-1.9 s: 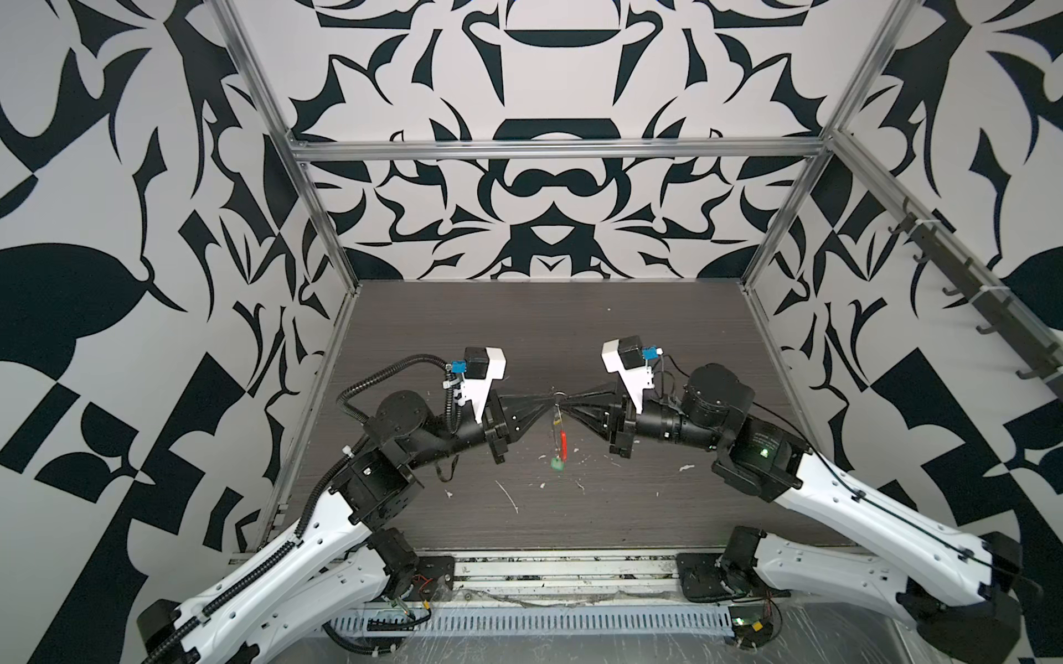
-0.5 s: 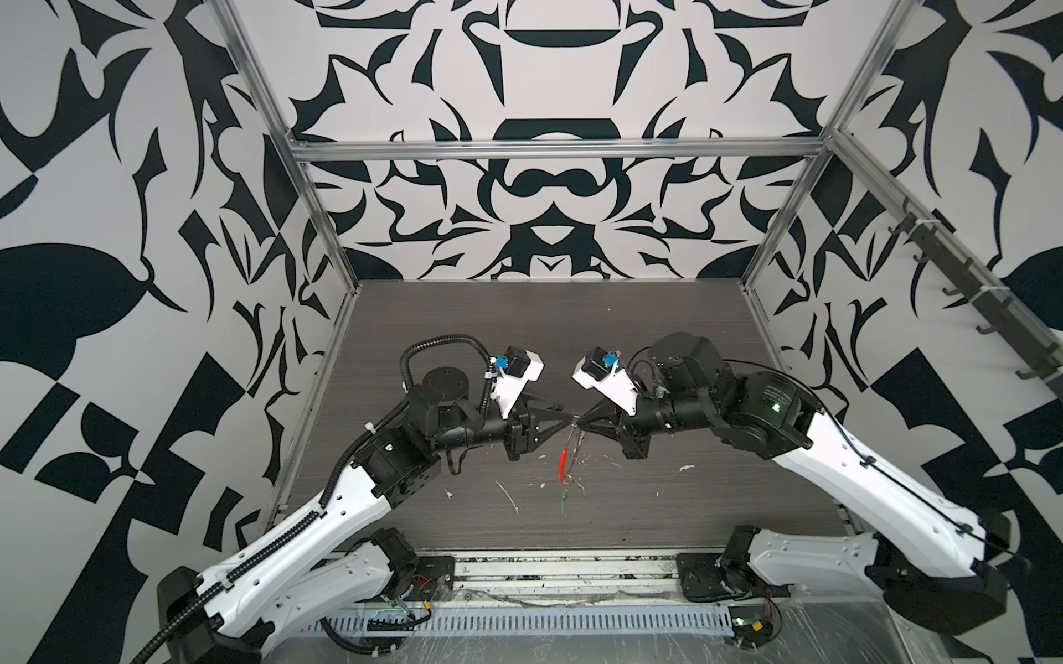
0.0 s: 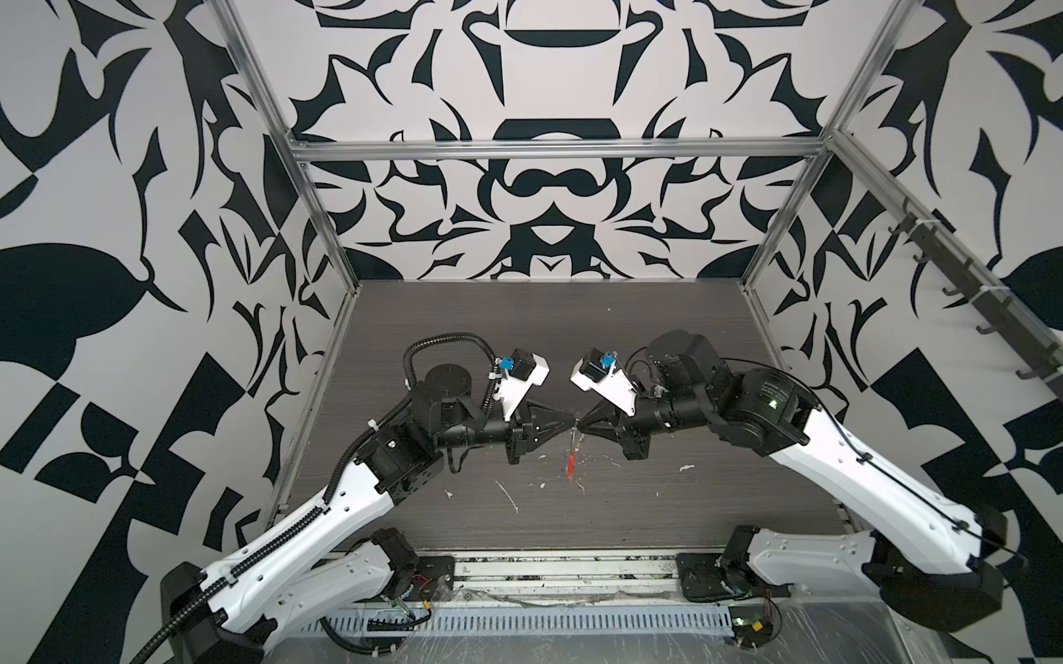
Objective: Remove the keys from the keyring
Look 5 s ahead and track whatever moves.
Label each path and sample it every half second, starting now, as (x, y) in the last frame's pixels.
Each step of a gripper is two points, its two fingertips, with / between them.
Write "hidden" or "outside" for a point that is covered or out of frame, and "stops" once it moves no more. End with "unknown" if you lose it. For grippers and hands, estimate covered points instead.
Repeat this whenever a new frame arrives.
key with green tag: (568, 473) (569, 470) (567, 472) (565, 475) (553, 469) (552, 470) (554, 482) (555, 496) (566, 497) (568, 467) (580, 465)
robot's left gripper: (572, 418)/(574, 423) (575, 422)/(575, 422) (568, 410)/(568, 410) (565, 405)/(565, 405) (566, 400)/(566, 400) (567, 400)/(567, 400) (566, 412)/(566, 412) (568, 417)/(568, 417) stops
robot's right gripper: (580, 428)/(580, 428) (580, 426)/(580, 426) (582, 421)/(588, 405) (581, 417)/(587, 401) (570, 413)/(571, 413) (565, 417)/(565, 416) (587, 430)/(592, 412) (569, 421)/(572, 413) (570, 424)/(572, 416) (572, 420)/(572, 420) (581, 417)/(581, 417)

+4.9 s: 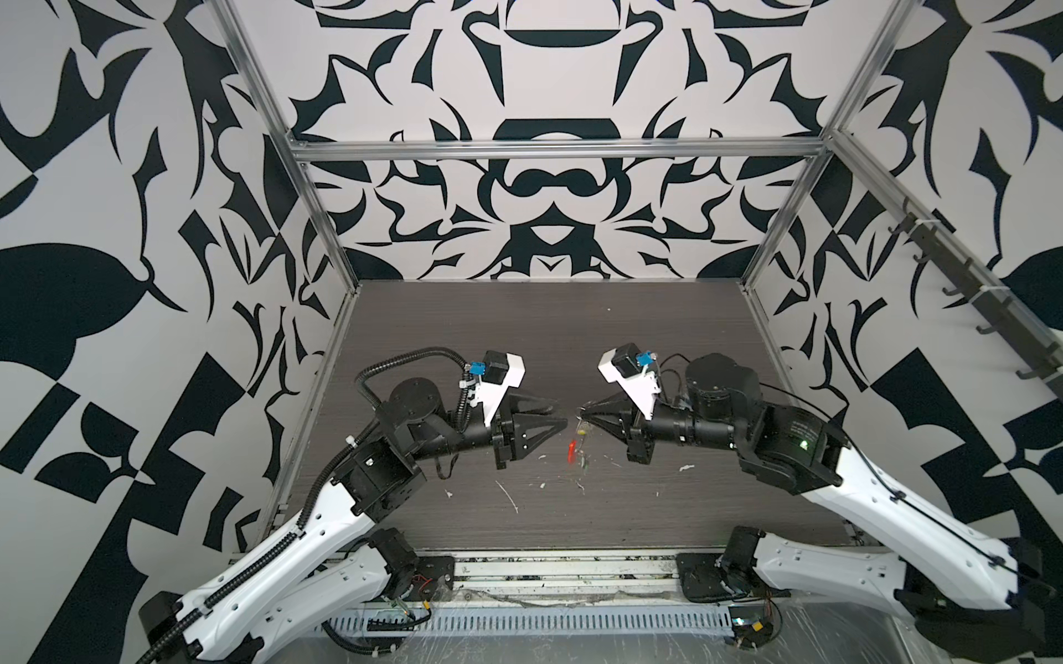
key with green tag: (581, 463) (574, 472) (567, 481) (561, 488) (561, 487) (560, 487) (562, 486) (567, 485) (572, 483) (568, 478) (564, 475)
robot's left gripper: (561, 405)/(566, 422) (572, 414)/(576, 426) (576, 422)/(578, 427) (573, 418)/(573, 418) (568, 410)/(568, 410) (568, 408)/(568, 408) stops
robot's right gripper: (582, 415)/(583, 414) (582, 426)/(582, 426) (580, 425)/(580, 425) (576, 422)/(581, 410) (588, 426)/(594, 410) (574, 423)/(577, 414) (566, 422)/(566, 421) (555, 416)/(555, 415) (571, 434)/(576, 418) (583, 415)/(589, 399) (570, 404)/(572, 400)

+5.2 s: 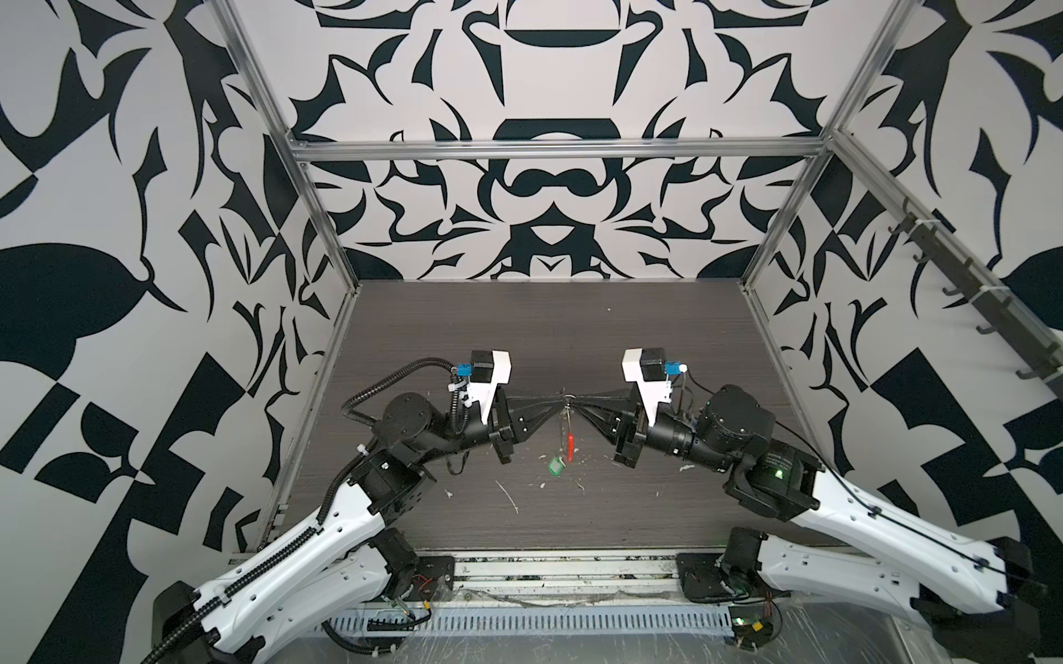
large metal keyring with red sleeve: (566, 430) (570, 427) (579, 450) (578, 449) (576, 449) (576, 447) (571, 441) (568, 439) (559, 433) stops
key with green tag: (556, 465) (563, 455) (581, 488) (571, 478) (565, 483) (575, 480) (570, 474) (564, 474) (548, 465) (556, 469) (571, 475)
key with yellow head: (568, 418) (575, 417) (582, 435) (583, 434) (582, 431) (580, 430) (574, 423) (570, 422) stops
robot's left gripper: (563, 401)/(563, 401) (561, 401)/(568, 418) (570, 406)/(575, 419) (576, 410)/(579, 419) (577, 411)/(579, 419) (576, 414)/(576, 414) (566, 406)/(566, 406) (565, 404)/(565, 404) (563, 397)/(563, 397) stops
robot's right gripper: (571, 403)/(571, 402) (582, 400)/(582, 400) (583, 423)/(583, 423) (583, 423)/(583, 422) (584, 421)/(584, 421) (580, 417)/(583, 411) (591, 424)/(597, 405) (576, 421)/(580, 407) (570, 420)/(570, 419) (558, 423)/(558, 422) (558, 429)/(561, 418)

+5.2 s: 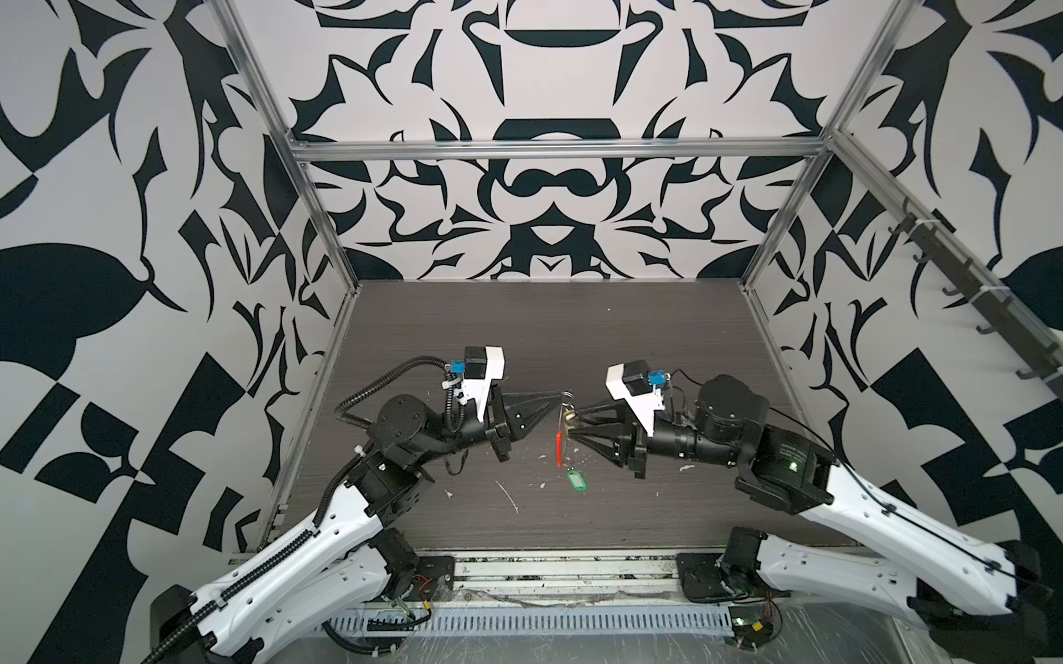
key with green tag: (576, 478) (547, 460) (550, 473) (553, 475) (560, 470) (564, 478) (557, 484) (570, 484) (571, 481) (560, 477) (560, 474)
robot's left gripper: (560, 396)/(560, 396) (559, 395)/(559, 395) (559, 395)/(559, 395) (559, 394)/(559, 394) (545, 391)/(553, 411) (562, 402)/(568, 420) (566, 412)/(571, 424) (570, 419)/(572, 422) (567, 417)/(567, 417) stops
robot's right gripper: (569, 433)/(573, 416) (579, 412)/(585, 395) (566, 401)/(570, 390) (566, 396)/(566, 396) (574, 403)/(574, 402) (576, 411)/(576, 410) (578, 421)/(578, 421) (575, 420)/(575, 420) (581, 416)/(583, 400) (580, 422)/(584, 403) (571, 423)/(573, 404)

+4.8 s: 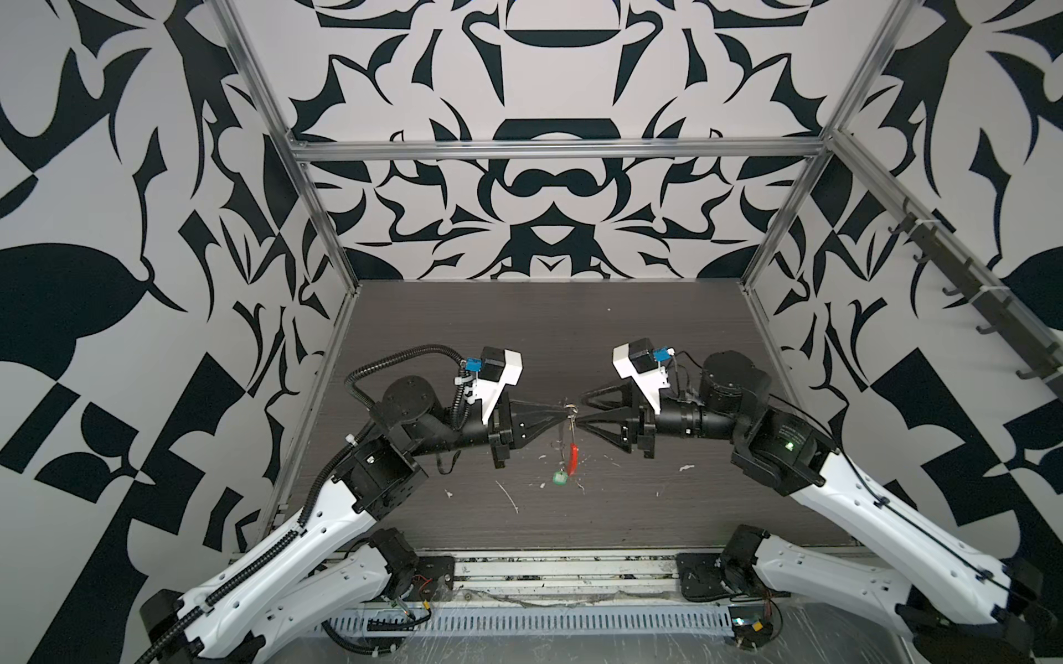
robot's right gripper: (577, 422)/(580, 400) (568, 419)/(568, 416) (560, 422)/(560, 421) (554, 425)/(554, 423) (583, 435)/(588, 411) (570, 411)/(574, 395) (567, 408)/(567, 407) (569, 411)/(569, 411) (576, 406)/(576, 406) (576, 417)/(576, 417) (576, 420)/(576, 420)

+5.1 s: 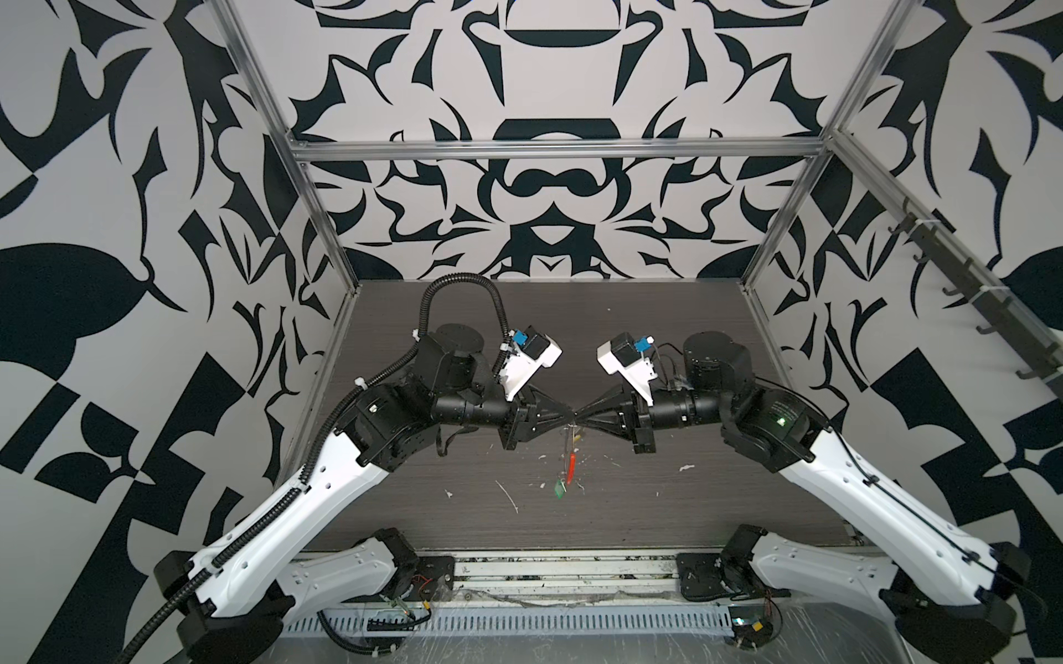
large metal keyring with red sleeve: (570, 452) (573, 447) (578, 450) (575, 450) (575, 445) (580, 443) (568, 439) (556, 434) (546, 429) (542, 422) (538, 415)
key with green tag: (561, 486) (565, 468) (576, 486) (565, 485) (568, 473) (576, 483) (563, 475) (548, 469) (539, 464) stops
key with yellow head: (576, 437) (573, 437) (576, 435) (578, 432) (578, 427) (580, 425) (572, 424) (564, 424) (565, 423) (577, 421) (590, 420)
robot's left gripper: (569, 411)/(572, 417) (571, 413)/(575, 419) (573, 418)/(573, 418) (573, 416)/(573, 416) (573, 414)/(573, 414) (575, 411)/(575, 411) (574, 408)/(574, 408) (567, 400)/(567, 400) (570, 390)/(570, 390) (562, 382)/(562, 382) (531, 384)/(531, 384)
robot's right gripper: (576, 419)/(576, 419) (577, 419)/(577, 419) (577, 418)/(577, 418) (579, 417)/(580, 408) (591, 428)/(595, 407) (580, 432)/(583, 414) (577, 426)/(578, 424) (570, 424)/(570, 423) (554, 416)/(555, 415) (544, 420)/(544, 419) (588, 418)/(588, 417)

